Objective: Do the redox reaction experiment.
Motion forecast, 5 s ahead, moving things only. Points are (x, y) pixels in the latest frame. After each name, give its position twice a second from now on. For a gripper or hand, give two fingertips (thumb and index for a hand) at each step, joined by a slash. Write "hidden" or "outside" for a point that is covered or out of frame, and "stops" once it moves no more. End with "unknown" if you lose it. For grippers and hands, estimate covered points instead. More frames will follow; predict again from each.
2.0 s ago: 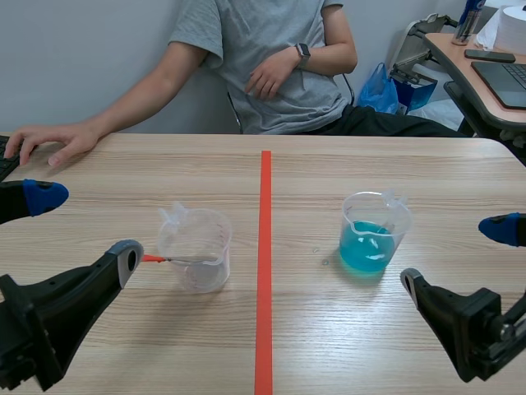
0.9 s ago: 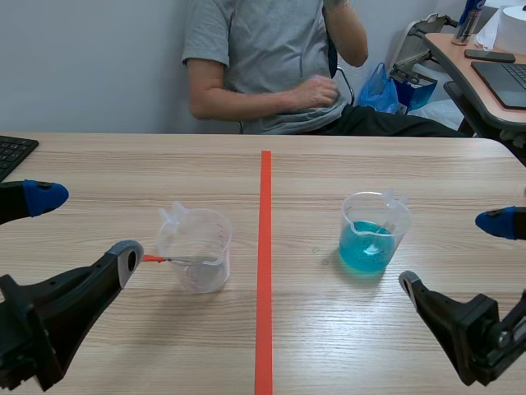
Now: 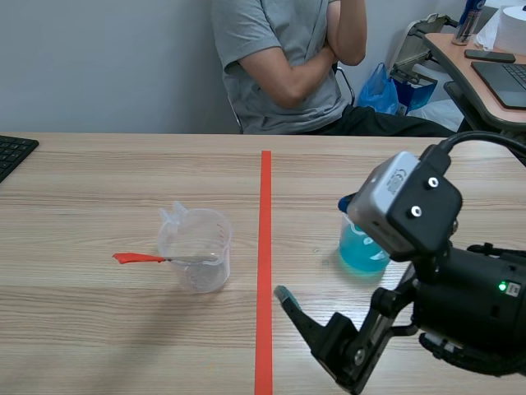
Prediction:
metal strip with red handle: (174, 260) (174, 260) (174, 260) (174, 260) (176, 258) (187, 246) (194, 233) (200, 213) (201, 180) (237, 115) (329, 124)
robot's right gripper: (282, 286)/(342, 208) (209, 310)/(259, 213) (145, 317)/(187, 219) (116, 283)/(159, 190) (124, 239)/(145, 197) (152, 206)/(154, 203) (167, 178)/(168, 176) (171, 150)/(173, 148) (167, 102)/(169, 101) (204, 13)/(206, 12) (326, 20)/(328, 18)

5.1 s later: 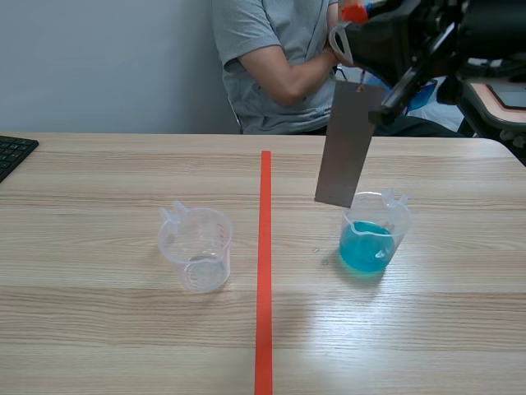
metal strip with red handle: (348, 126) (371, 133) (395, 139) (403, 133) stops
robot's left gripper: outside outside outside outside outside (43, 244)/(43, 244) (219, 206)/(219, 206) (316, 186)/(316, 186) (353, 182)/(353, 182) (355, 185)/(355, 185) (356, 186)/(356, 186)
robot's right gripper: (337, 31)/(339, 30) (359, 38)/(361, 36) (393, 52)/(394, 51) (402, 46)/(404, 44) stops

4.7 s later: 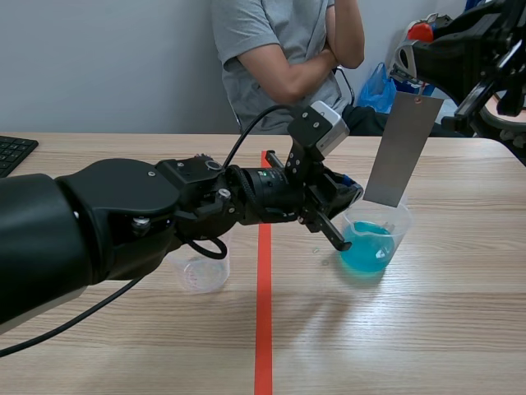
metal strip with red handle: (404, 133) (404, 133) (404, 133) (406, 138) (407, 142) (408, 146) (395, 186) (390, 205) stops
robot's left gripper: (356, 186)/(356, 186) (357, 184)/(357, 184) (258, 187)/(258, 187) (75, 271)/(75, 271) (21, 387)/(21, 387) outside outside outside outside (33, 373)/(33, 373) (34, 373)/(34, 373)
robot's right gripper: (403, 48)/(404, 46) (403, 48)/(404, 46) (403, 48)/(404, 46) (403, 48)/(404, 46) (403, 50)/(405, 49) (406, 67)/(407, 66) (397, 115)/(398, 114) (391, 140)/(392, 139) (389, 141)/(390, 140) (389, 142)/(390, 141) (386, 144)/(387, 143)

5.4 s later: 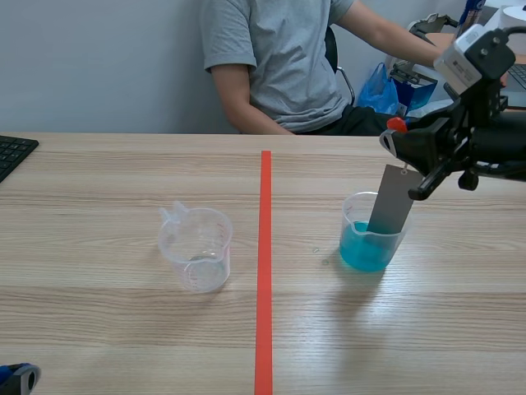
metal strip with red handle: (392, 200) (414, 141) (430, 99) (431, 94) stops
robot's left gripper: (34, 373)/(34, 373) (34, 373)/(34, 373) (34, 373)/(34, 373) (34, 373)/(34, 373) (33, 372)/(33, 372) (33, 286)/(33, 286) (197, 212)/(197, 212) (322, 201)/(322, 201) (357, 177)/(357, 177) (363, 167)/(363, 167) (379, 163)/(379, 163)
robot's right gripper: (386, 134)/(387, 133) (408, 54)/(409, 53) outside outside stops

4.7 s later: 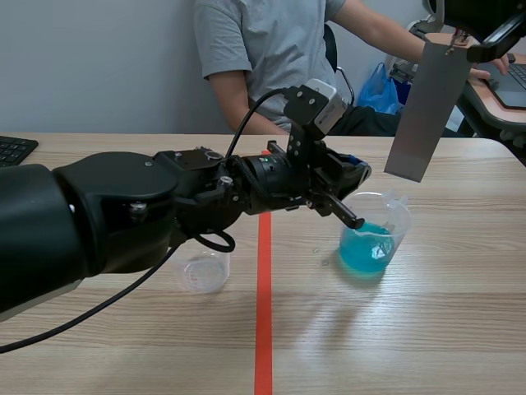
metal strip with red handle: (430, 93) (430, 93) (430, 93) (430, 93) (430, 93) (426, 97) (415, 107) (404, 122) (397, 138) (393, 171) (389, 194)
robot's left gripper: (364, 166)/(364, 166) (379, 163)/(379, 163) (379, 163)/(379, 163) (302, 167)/(302, 167) (99, 232)/(99, 232) outside outside outside outside stops
robot's right gripper: outside outside outside outside outside outside (418, 2)/(419, 2) (404, 33)/(405, 32) (387, 58)/(389, 57) (385, 94)/(387, 93) (383, 138)/(384, 138)

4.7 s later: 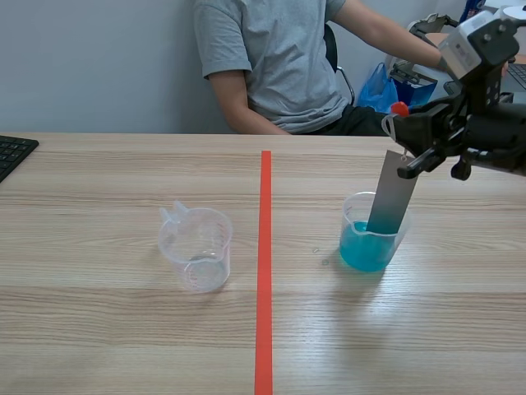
metal strip with red handle: (391, 188) (388, 198) (386, 204) (386, 204) (386, 203) (385, 202) (385, 171) (388, 130) (394, 105) (397, 97) (399, 95)
hand on the right: (490, 77)/(505, 75) (489, 77)/(504, 76) (489, 77)/(504, 77) (489, 77)/(504, 77) (489, 77)/(504, 77) (489, 77)/(504, 77) (489, 77)/(504, 77) (489, 77)/(504, 77) (490, 77)/(504, 77) (493, 76)/(509, 75) (497, 75)/(519, 70)
robot's right gripper: (388, 118)/(389, 117) (383, 142)/(385, 141) (383, 141)/(384, 141) (383, 141)/(384, 141) (383, 141)/(384, 141) (383, 142)/(384, 142) (371, 99)/(372, 98) (377, 40)/(378, 39) (378, 11)/(379, 10) outside outside

